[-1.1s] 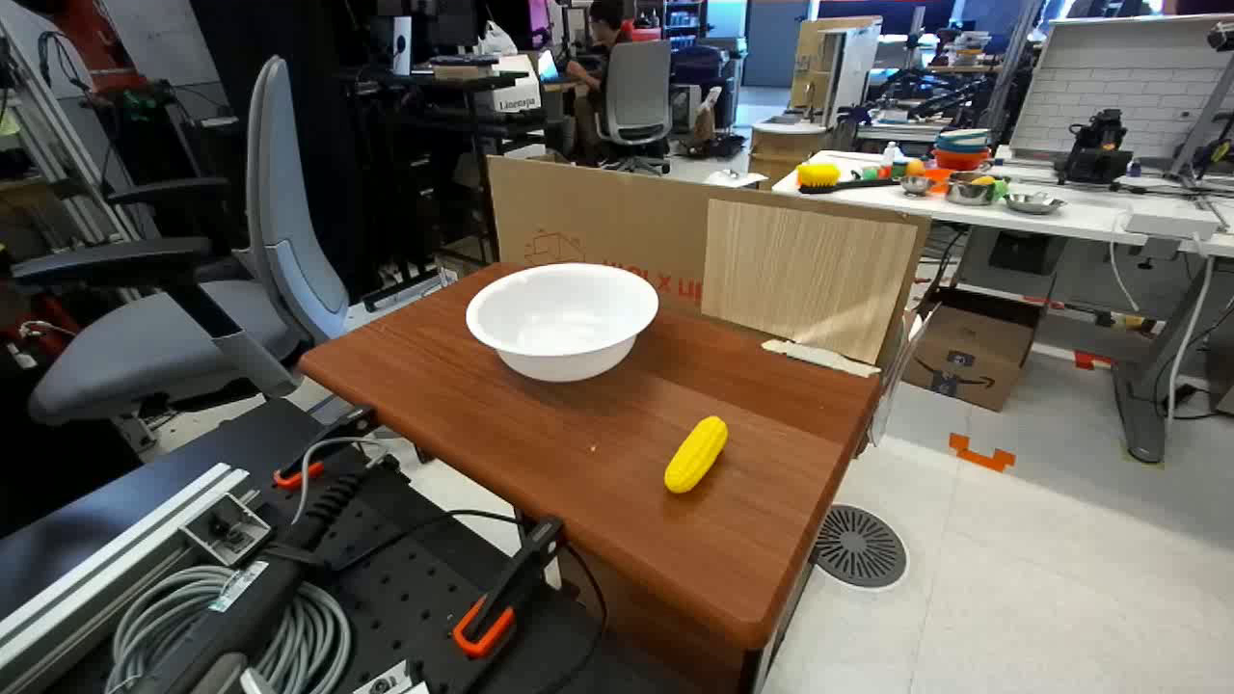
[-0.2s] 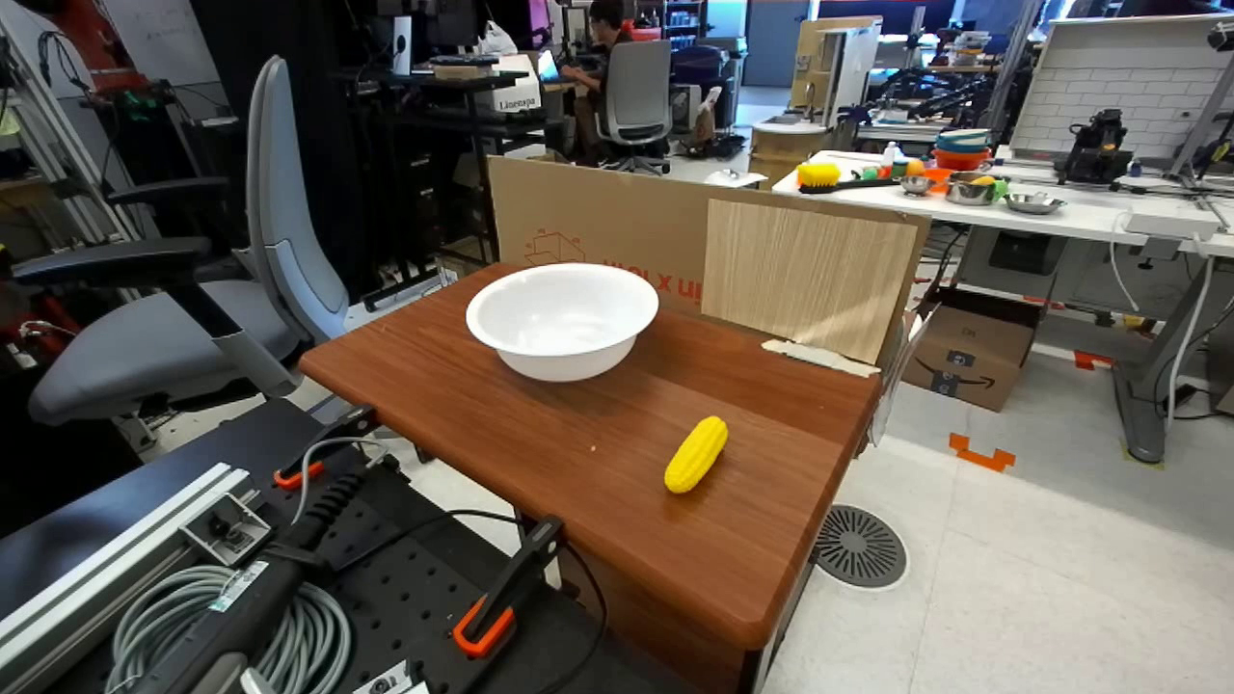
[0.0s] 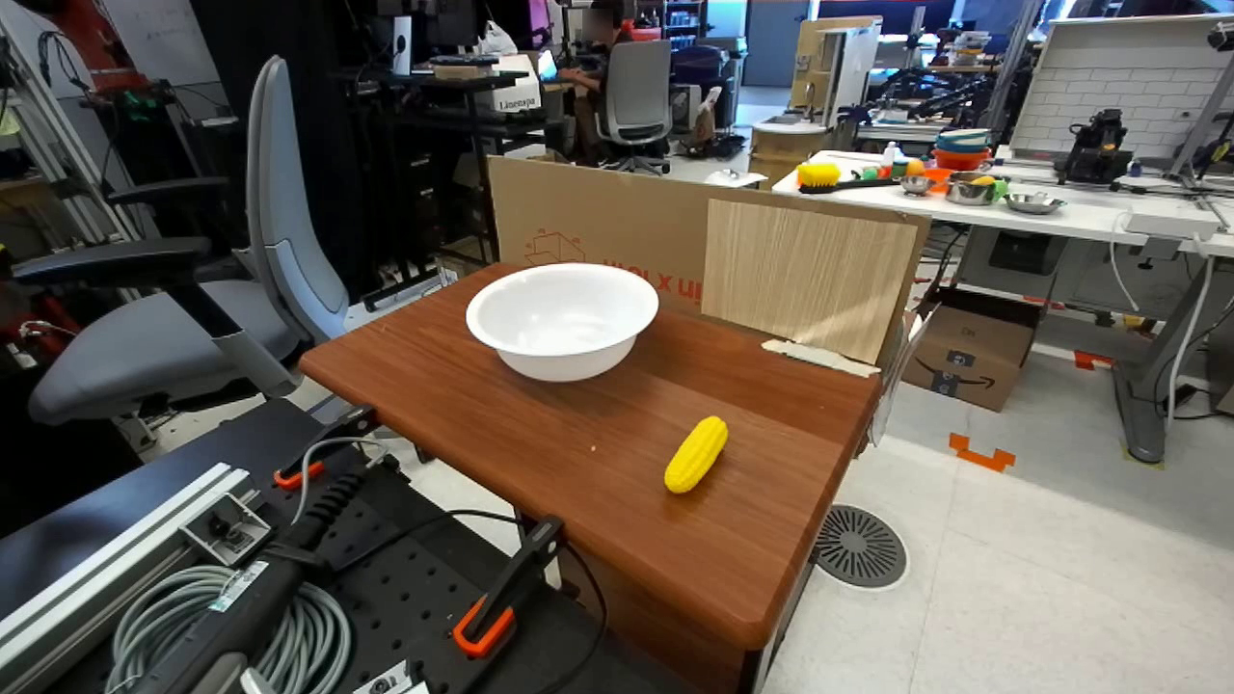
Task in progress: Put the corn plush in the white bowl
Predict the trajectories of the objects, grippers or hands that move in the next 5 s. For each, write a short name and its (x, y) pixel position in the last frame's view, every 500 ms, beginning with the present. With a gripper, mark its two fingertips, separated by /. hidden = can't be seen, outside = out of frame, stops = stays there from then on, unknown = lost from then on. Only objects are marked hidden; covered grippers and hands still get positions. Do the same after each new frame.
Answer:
yellow corn plush: (696, 453) (696, 453) (696, 453) (696, 453) (696, 453) (697, 455) (698, 458) (698, 408) (682, 321) (577, 255) (550, 303)
gripper: outside (663, 120)/(580, 105) (744, 268)/(666, 233) (800, 370)/(711, 326) (799, 432)/(707, 388) (765, 468)/(680, 427) (736, 479)/(683, 450) (729, 467)/(704, 454) (714, 314)/(689, 306) (595, 258)/(573, 254) (573, 318)/(551, 313)

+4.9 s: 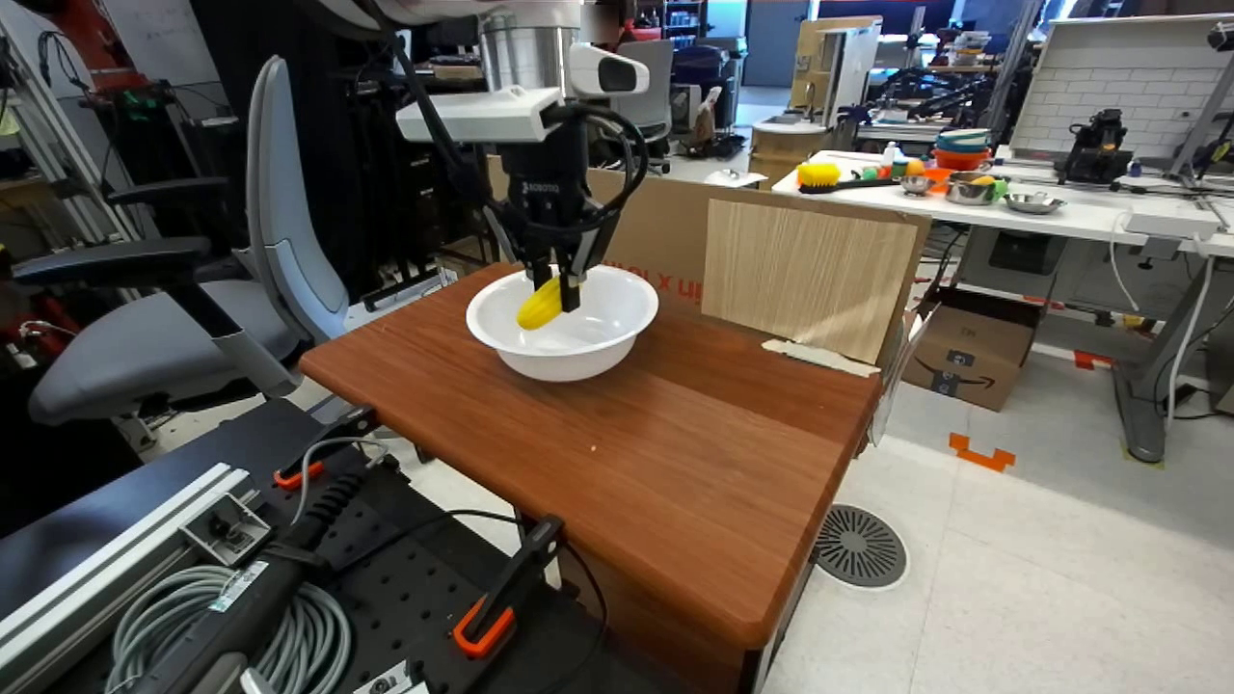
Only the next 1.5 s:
yellow corn plush: (546, 301) (580, 315) (584, 335) (559, 344)
gripper: (571, 309)/(549, 305) (604, 326)/(583, 322) (630, 301)/(603, 297) (652, 289)/(592, 280)

